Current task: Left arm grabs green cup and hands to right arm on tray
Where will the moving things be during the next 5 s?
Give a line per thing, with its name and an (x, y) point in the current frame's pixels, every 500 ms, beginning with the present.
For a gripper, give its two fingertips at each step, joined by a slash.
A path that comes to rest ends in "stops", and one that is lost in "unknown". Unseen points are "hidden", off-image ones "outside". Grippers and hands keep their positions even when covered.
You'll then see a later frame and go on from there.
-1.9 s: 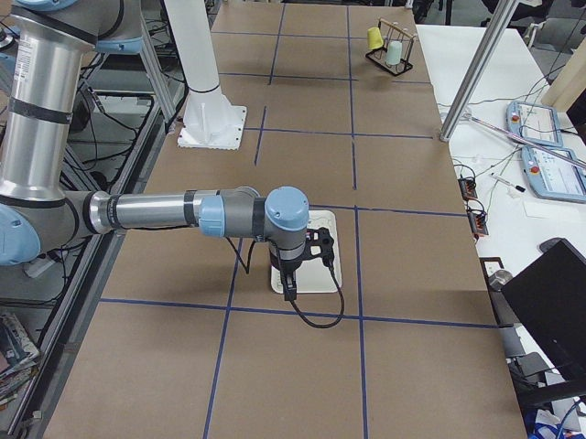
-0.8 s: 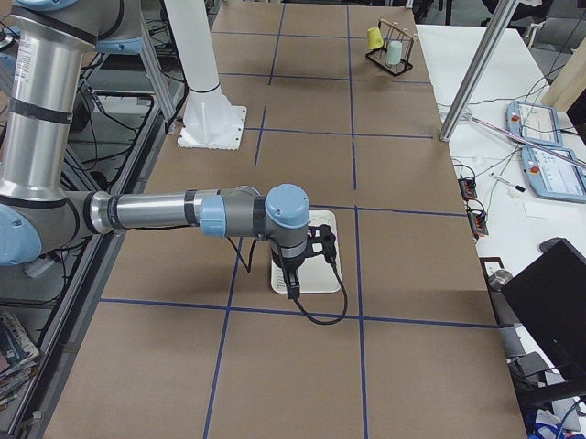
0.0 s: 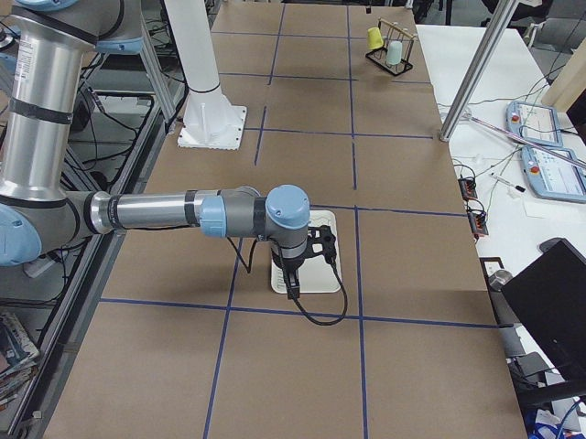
pale green cup: (394, 52) (394, 52) (394, 52) (394, 52) (394, 52) (395, 50) (398, 42) (393, 34) (385, 38) (367, 46) (345, 57)
left gripper: (293, 298)/(293, 293) (293, 299)/(293, 294) (293, 300)/(293, 295) (293, 301)/(293, 295) (293, 301)/(293, 295) (293, 301)/(293, 295) (293, 301)/(293, 295) (296, 295)/(296, 289) (306, 277)/(306, 270) (308, 228)/(308, 225) (307, 164)/(307, 168)
right gripper: (368, 13)/(368, 9) (381, 33)/(381, 28) (389, 45)/(389, 39) (393, 54)/(393, 47) (394, 54)/(394, 48) (395, 52)/(395, 46) (398, 43)/(398, 37) (395, 33)/(393, 28) (386, 36)/(383, 32) (369, 43)/(364, 39) (349, 52)/(341, 49)

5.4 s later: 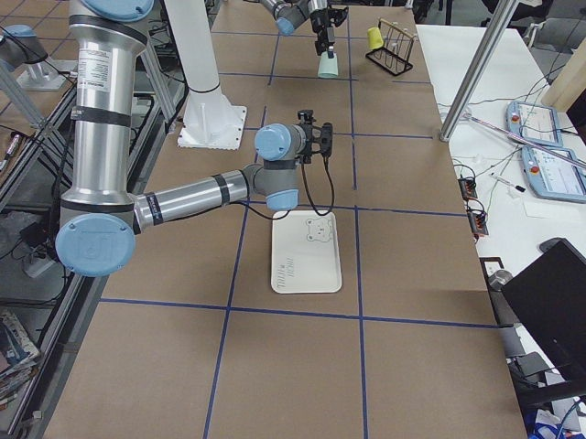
pale green cup: (328, 65) (312, 63) (295, 61) (283, 60) (285, 61) stops
left gripper: (306, 112)/(306, 121) (299, 93)/(298, 101) (292, 73)/(291, 82) (286, 58)/(284, 67) (284, 57)/(282, 66) (282, 57)/(280, 66) (283, 56)/(281, 64) (286, 55)/(284, 62) stops
right gripper: (331, 59)/(321, 57) (317, 56)/(306, 54) (302, 53)/(291, 51) (291, 51)/(280, 49) (293, 53)/(281, 50) (294, 54)/(282, 52) (294, 54)/(282, 52) (294, 54)/(281, 52) (295, 54)/(281, 52) (303, 59)/(292, 56) (312, 65)/(303, 60)

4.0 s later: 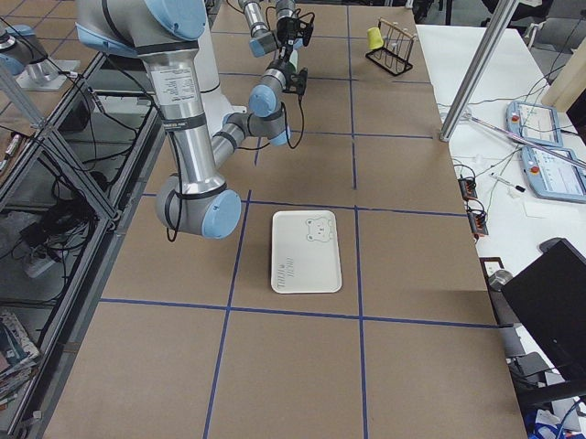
pale green cup: (288, 61) (288, 61) (288, 61) (291, 67) (302, 94) (313, 121) (320, 154) (319, 193) (316, 211) (313, 228) (310, 245)
left gripper: (289, 54)/(287, 59) (289, 54)/(287, 59) (289, 54)/(287, 59) (291, 61)/(289, 65) (302, 90)/(301, 90) (313, 119)/(313, 115) (320, 153)/(320, 147) (319, 191)/(319, 186) (316, 208)/(316, 203) (313, 225)/(313, 220) (310, 242)/(309, 237)
right gripper: (295, 54)/(281, 52) (304, 60)/(292, 56) (313, 65)/(304, 61) (322, 68)/(315, 62) (334, 59)/(329, 54) (346, 51)/(343, 46) (347, 35)/(345, 30) (335, 10)/(334, 6) outside outside outside

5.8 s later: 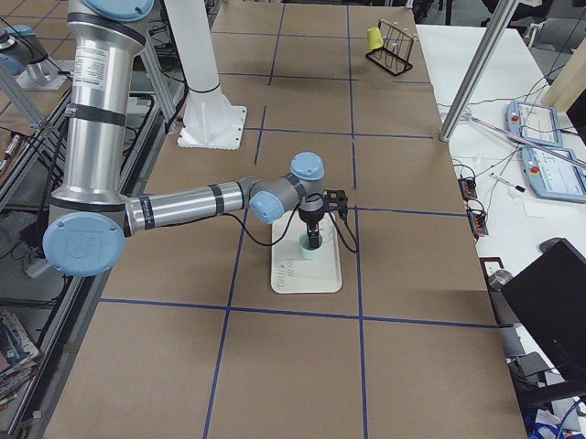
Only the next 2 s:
left gripper: (314, 249)/(313, 240) (300, 276)/(300, 268) (287, 304)/(287, 296) (280, 317)/(280, 310) (279, 317)/(279, 310)

